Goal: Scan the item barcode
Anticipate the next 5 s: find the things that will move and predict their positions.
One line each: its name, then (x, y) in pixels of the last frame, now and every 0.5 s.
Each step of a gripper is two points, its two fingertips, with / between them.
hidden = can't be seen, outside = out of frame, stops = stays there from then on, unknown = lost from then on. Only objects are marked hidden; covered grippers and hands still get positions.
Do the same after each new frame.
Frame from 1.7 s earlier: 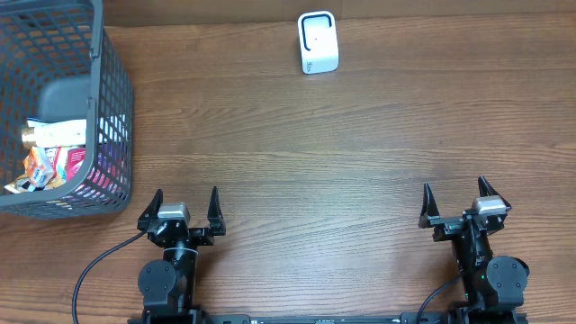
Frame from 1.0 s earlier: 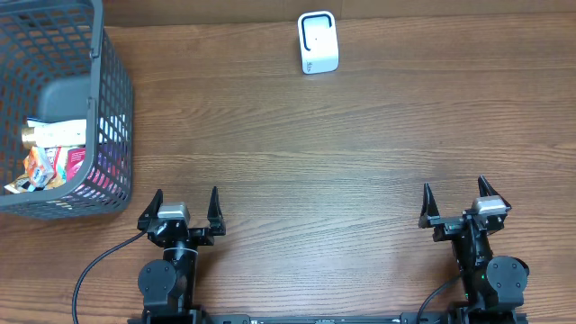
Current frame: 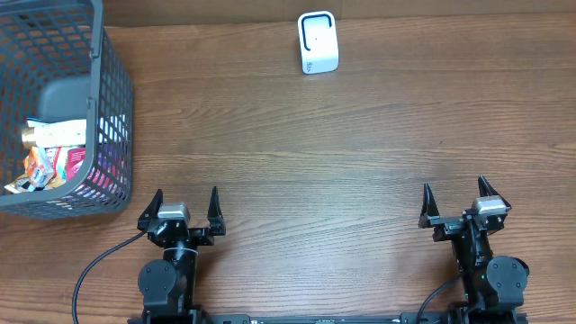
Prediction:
robot's left gripper: (164, 191)/(212, 189) (184, 191)/(218, 186) (204, 182)/(235, 192) (175, 174)/(222, 181) (170, 170)/(220, 170) (134, 141)/(190, 129) (6, 154)/(54, 107) outside/(20, 78) outside/(18, 94) (24, 165)/(52, 124) (53, 183)/(81, 150)

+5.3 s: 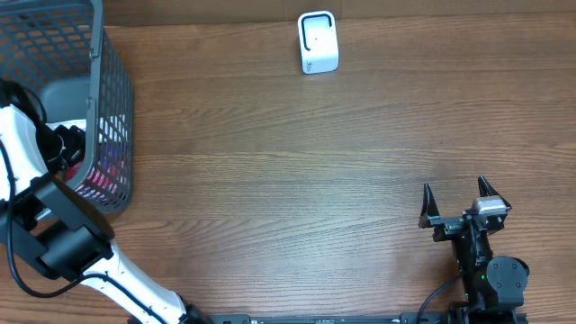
pink and purple pack: (92, 167) (92, 167) (92, 167) (92, 167) (92, 167) (92, 167) (92, 167) (92, 167) (92, 166) (92, 164) (79, 155)
white tube with gold cap: (74, 132) (74, 132) (74, 132) (74, 132) (74, 132) (74, 132) (74, 132) (74, 132) (76, 129) (78, 126) (81, 122)
robot's left gripper: (64, 186)/(93, 156) (73, 182)/(97, 159) (87, 173)/(88, 173) (49, 142)/(49, 142) (62, 189)/(96, 158) (79, 183)/(96, 166) (82, 172)/(82, 172) (32, 159)/(54, 134) (63, 189)/(94, 157) (87, 169)/(91, 165) (85, 168)/(86, 167)

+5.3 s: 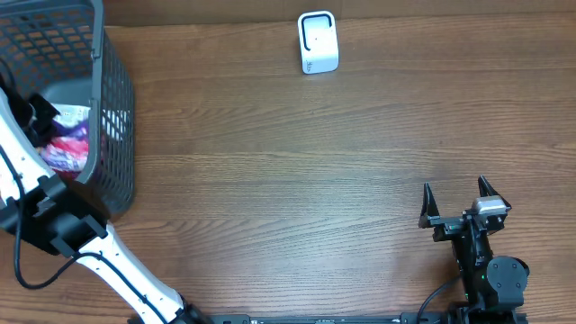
pink and purple pack: (70, 148) (47, 112) (108, 81) (266, 121) (300, 158) (290, 160) stops
white tube with gold cap: (83, 120) (85, 108) stops
robot's left gripper: (54, 139)/(54, 139) (19, 107)/(19, 107) (73, 57)/(73, 57) (257, 96)/(257, 96) (293, 136)/(297, 136) (248, 90)/(293, 84) (109, 77)/(174, 62) (56, 140)/(112, 105) (3, 141)/(49, 93) outside (22, 155)/(51, 123)

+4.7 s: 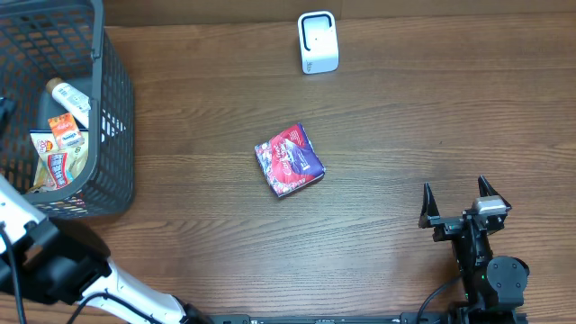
yellow snack bag: (59, 162) (59, 162) (59, 162) (61, 161) (63, 161) (67, 162) (73, 166) (76, 168) (76, 168) (76, 168) (53, 141)
small orange packet: (66, 131) (66, 131) (66, 131) (67, 128) (69, 123) (68, 120) (62, 118) stops
robot's left gripper: outside/(13, 114) (26, 158)/(59, 131) (47, 180)/(80, 159) (58, 189)/(89, 172) (74, 182)/(74, 182) (57, 146)/(57, 146) (9, 111)/(12, 108) (34, 162)/(69, 127) (76, 197)/(106, 166) (97, 192)/(99, 190) (53, 145)/(53, 145)

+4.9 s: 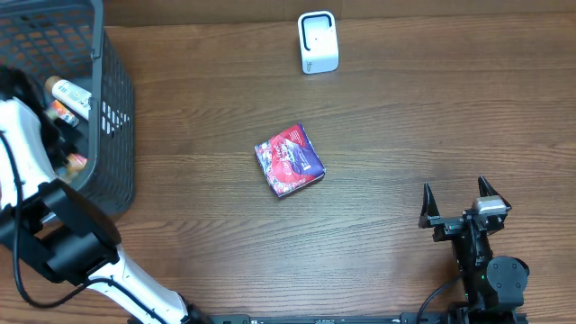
yellow snack bag: (61, 157) (18, 76) (219, 40) (306, 102) (340, 129) (339, 135) (338, 141) stops
robot's left gripper: (69, 164)/(70, 163) (32, 76)/(32, 75) (230, 49)/(230, 49) (338, 122)/(339, 122) (325, 157)/(327, 157) (330, 145)/(345, 143) (322, 126)/(345, 123) (202, 98)/(248, 80) (122, 86)/(159, 54) outside/(5, 70) (9, 116)/(32, 70)

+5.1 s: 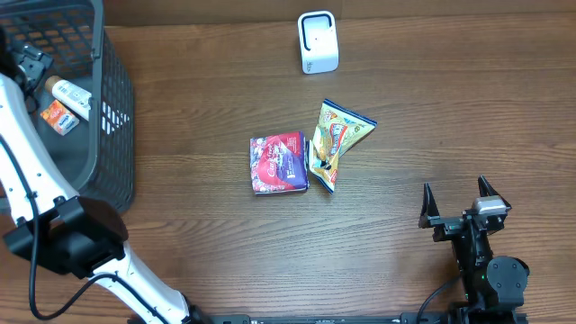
white tube with gold cap: (86, 104) (86, 104) (86, 104) (88, 108) (88, 112) (88, 117) (95, 105) (149, 80) (212, 66) (272, 104) (333, 141)
small orange packet: (59, 117) (59, 117) (59, 117) hidden hidden hidden hidden hidden (56, 137) stops
robot's left gripper: (11, 114)/(36, 70) (42, 119)/(72, 86) (49, 116)/(79, 84) (76, 136)/(103, 106) (91, 131)/(109, 110) (103, 124)/(104, 123) (72, 113)/(73, 112) (63, 85)/(64, 84) (247, 96)/(248, 96) (354, 144)/(355, 145) (364, 169)/(365, 169)

